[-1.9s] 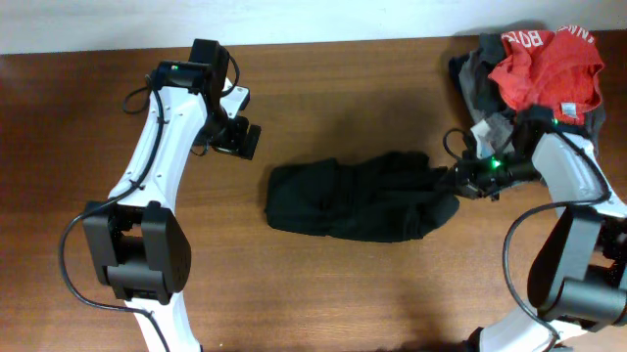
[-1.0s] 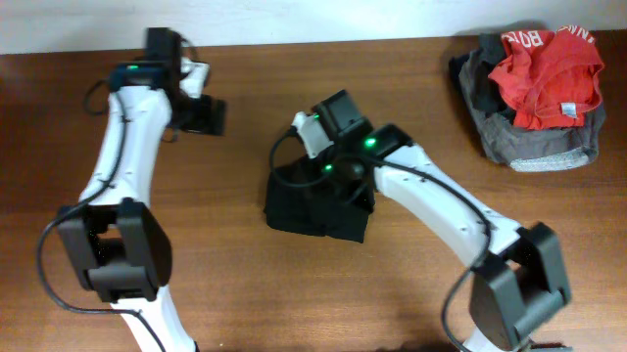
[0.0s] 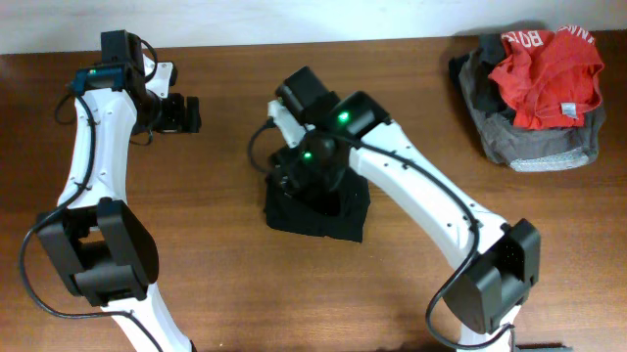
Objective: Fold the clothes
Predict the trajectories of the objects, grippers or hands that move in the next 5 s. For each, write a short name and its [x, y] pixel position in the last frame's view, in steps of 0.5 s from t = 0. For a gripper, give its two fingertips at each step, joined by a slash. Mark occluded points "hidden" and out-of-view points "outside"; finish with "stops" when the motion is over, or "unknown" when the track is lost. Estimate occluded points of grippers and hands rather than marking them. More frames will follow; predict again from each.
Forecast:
black garment: [317, 201] [317, 201] [314, 199] [310, 195] [309, 194] [298, 198] stops
robot's right gripper: [283, 180]/[313, 163] [319, 174]/[325, 171] [292, 148]/[292, 147] [288, 191]/[312, 178] [312, 198]/[313, 198] [286, 218]/[287, 218] [259, 235]/[287, 218] [320, 170]/[321, 170] [315, 199]/[315, 198] [348, 199]/[348, 199] [344, 198]/[362, 199]

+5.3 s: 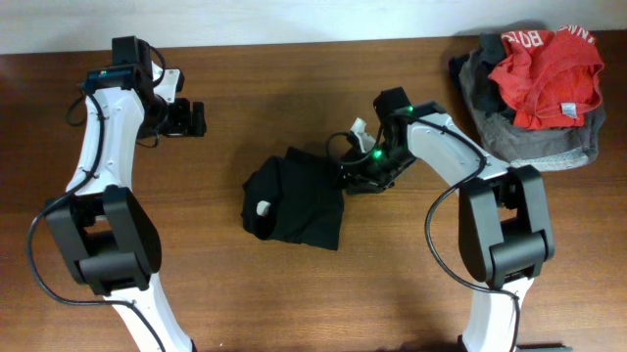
black garment: [295, 199] [295, 199] [295, 199] [295, 199] [324, 187] [372, 165] [377, 159] [381, 152] [385, 146] [388, 148] [405, 148]
robot's left gripper: [161, 130]/[204, 128] [161, 130]/[204, 128] [161, 130]/[204, 128] [154, 127]/[198, 124] [125, 130]/[169, 123] [124, 132]/[168, 124] stops
robot's right gripper: [332, 189]/[344, 192] [337, 196]/[338, 196] [350, 193]/[350, 193] [296, 185]/[296, 185] [278, 218]/[278, 218] [357, 172]/[357, 172] [351, 126]/[375, 119] [328, 137]/[359, 131] [341, 127]/[365, 127] [352, 138]/[357, 138] [383, 137]/[384, 137]

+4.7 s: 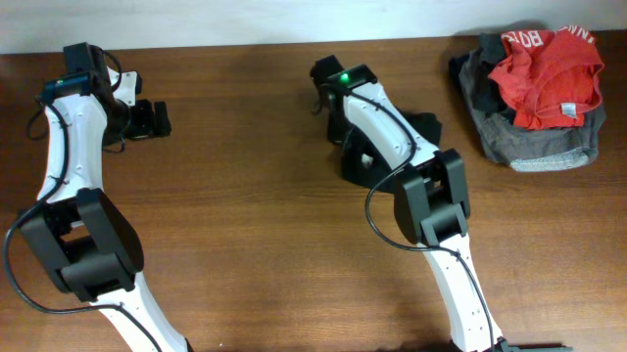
black garment: [389, 149] [415, 148] [448, 103] [518, 86] [554, 94] [556, 87] [553, 82] [554, 71] stops
robot's right gripper: [360, 141]/[361, 141] [395, 114]/[397, 114] [448, 75]/[449, 75] [561, 57]/[562, 58] [597, 66]/[597, 68] [604, 59]/[604, 61] [580, 44]/[580, 45] outside/[553, 21] outside/[557, 20] [568, 29]/[584, 35] [552, 44]/[566, 47]

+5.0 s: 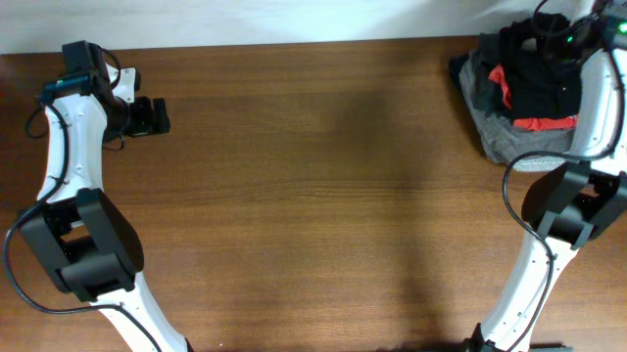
robot's right gripper: [552, 44]/[566, 47] [518, 57]/[563, 63] [561, 4]/[616, 12] outside outside [362, 51]/[412, 10] [423, 116]/[480, 87] [418, 213]/[467, 192] [420, 224]/[469, 205] [432, 218]/[485, 206] [432, 218]/[485, 206]

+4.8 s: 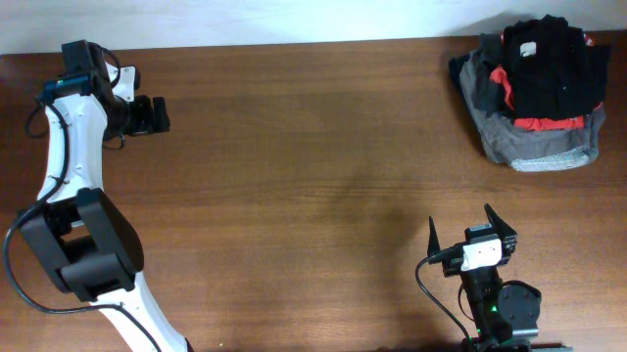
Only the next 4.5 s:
robot's left gripper: [124, 130]/[168, 122] [124, 130]/[168, 122] [86, 49]/[148, 49] [127, 137]/[185, 141] [161, 202]/[213, 208] [168, 221]/[219, 227] stops

